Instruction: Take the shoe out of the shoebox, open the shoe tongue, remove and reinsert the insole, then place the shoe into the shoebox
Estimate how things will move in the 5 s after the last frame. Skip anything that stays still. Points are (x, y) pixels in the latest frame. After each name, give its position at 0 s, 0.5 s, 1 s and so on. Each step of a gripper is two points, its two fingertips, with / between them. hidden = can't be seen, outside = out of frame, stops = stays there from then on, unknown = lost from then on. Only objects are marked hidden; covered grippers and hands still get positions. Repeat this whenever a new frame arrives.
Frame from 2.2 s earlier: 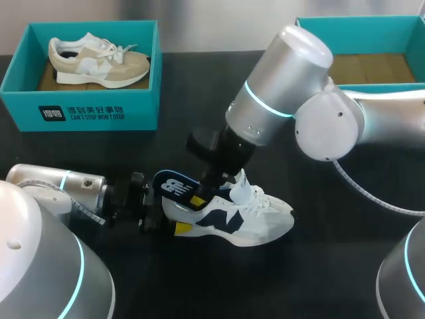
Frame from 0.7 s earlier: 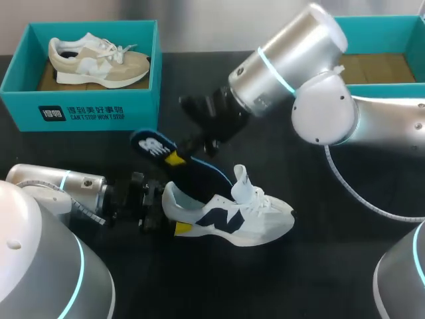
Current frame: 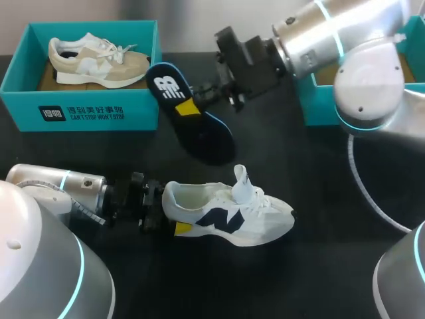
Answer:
black and blue insole: (193, 116) (199, 99) (228, 69) (249, 66) (266, 75) (280, 94) (294, 111) (306, 118) stops
robot's left gripper: (193, 203)/(191, 229) (193, 203)/(191, 229) (193, 203)/(191, 229) (193, 203)/(191, 229) (193, 203)/(191, 229) (193, 203)/(191, 229) (193, 203)/(191, 229) (193, 202)/(191, 229) (184, 201)/(180, 229) (169, 201)/(166, 230) (154, 200)/(150, 230)
robot's right gripper: (179, 115)/(179, 114) (187, 94)/(187, 93) (222, 59)/(222, 58) (231, 45)/(231, 45) (259, 70)/(259, 70) (269, 83)/(269, 83) (289, 102)/(288, 102) (300, 110)/(299, 109) stops

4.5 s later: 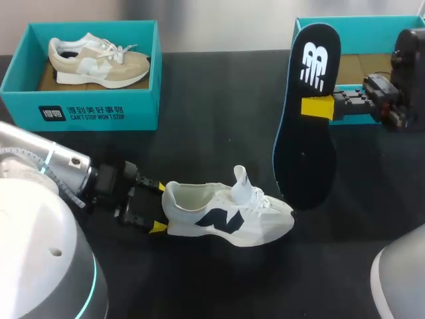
robot's left gripper: (169, 201)/(166, 230) (154, 200)/(150, 230) (153, 198)/(148, 229) (156, 192)/(142, 224) (152, 192)/(143, 222) (156, 186)/(148, 218) (165, 181)/(157, 212) (178, 152)/(169, 184) (193, 155)/(185, 188) (199, 158)/(192, 190) (210, 168)/(205, 196)

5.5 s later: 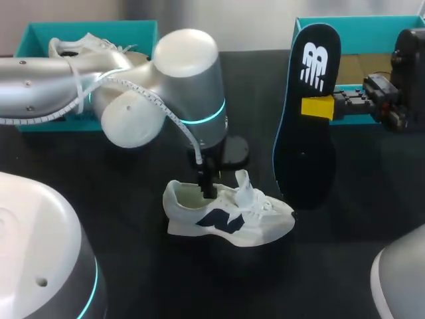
white sneaker with black logo: (228, 213) (227, 213) (227, 214) (223, 210) (214, 207) (202, 211) (197, 222) (208, 239) (217, 243) (220, 243) (220, 244)
robot's left gripper: (215, 182)/(213, 202) (212, 191)/(211, 204) (211, 199)/(210, 202) (216, 193)/(215, 195) (208, 182)/(206, 184) (205, 184)/(203, 185) (211, 198)/(209, 198) (219, 216)/(217, 216) (230, 223)/(227, 223) (237, 223)/(229, 224) (255, 191)/(219, 199)

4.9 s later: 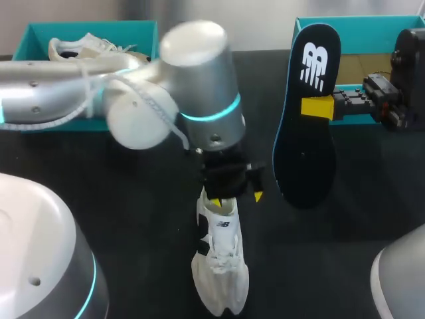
black and blue insole: (306, 118) (306, 118) (306, 118) (306, 118) (305, 114) (297, 94) (289, 83) (276, 79) (256, 90) (244, 97) (243, 98)
robot's left gripper: (253, 202)/(222, 208) (242, 145)/(206, 158) (224, 101)/(198, 121) (212, 105)/(198, 128) (219, 89)/(216, 116) (221, 82)/(221, 112) (220, 83)/(220, 112) (220, 83)/(219, 112) (217, 82)/(217, 112) (223, 85)/(222, 114) (238, 82)/(236, 109)
robot's right gripper: (300, 110)/(299, 109) (300, 110)/(299, 109) (300, 110)/(299, 109) (300, 110)/(299, 109) (300, 101)/(300, 101) (291, 75)/(291, 75) (281, 64)/(281, 65) (264, 57)/(264, 58) (244, 70)/(244, 71) (233, 77)/(233, 78) (233, 77)/(233, 78)

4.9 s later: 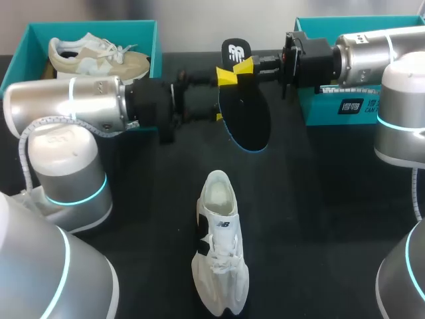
black and blue insole: (243, 98) (243, 98) (244, 95) (238, 92) (221, 90) (205, 87) (193, 82) (190, 79) (191, 82) (192, 100) (193, 120)
robot's left gripper: (235, 85)/(233, 112) (243, 86)/(241, 101) (242, 94)/(241, 96) (234, 97)/(233, 99) (208, 104)/(208, 107) (194, 101)/(195, 104) (190, 85)/(191, 88) (188, 84)/(188, 87) (191, 85)/(190, 86) (191, 95)/(190, 95) (189, 113)/(189, 111)
robot's right gripper: (233, 77)/(233, 78) (233, 77)/(233, 78) (233, 77)/(233, 78) (239, 68)/(238, 84) (261, 70)/(259, 103) stops

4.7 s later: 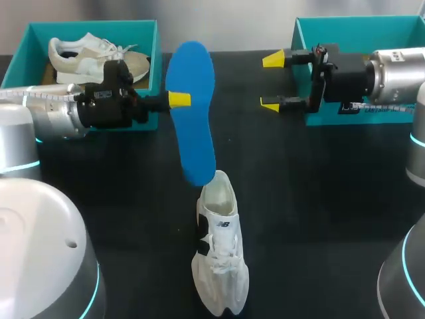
black and blue insole: (191, 111) (195, 126) (201, 135) (205, 136) stops
robot's left gripper: (190, 105)/(190, 104) (191, 116)/(190, 114) (199, 126)/(199, 124) (203, 126)/(203, 125) stops
robot's right gripper: (262, 70)/(260, 104) (262, 70)/(260, 104) (262, 71)/(260, 104) (250, 78)/(261, 107) (234, 51)/(259, 83) (212, 49)/(253, 72) (192, 58)/(240, 67) (174, 64)/(223, 61) (182, 35)/(233, 31) (202, 36)/(250, 44) (213, 41)/(253, 62)

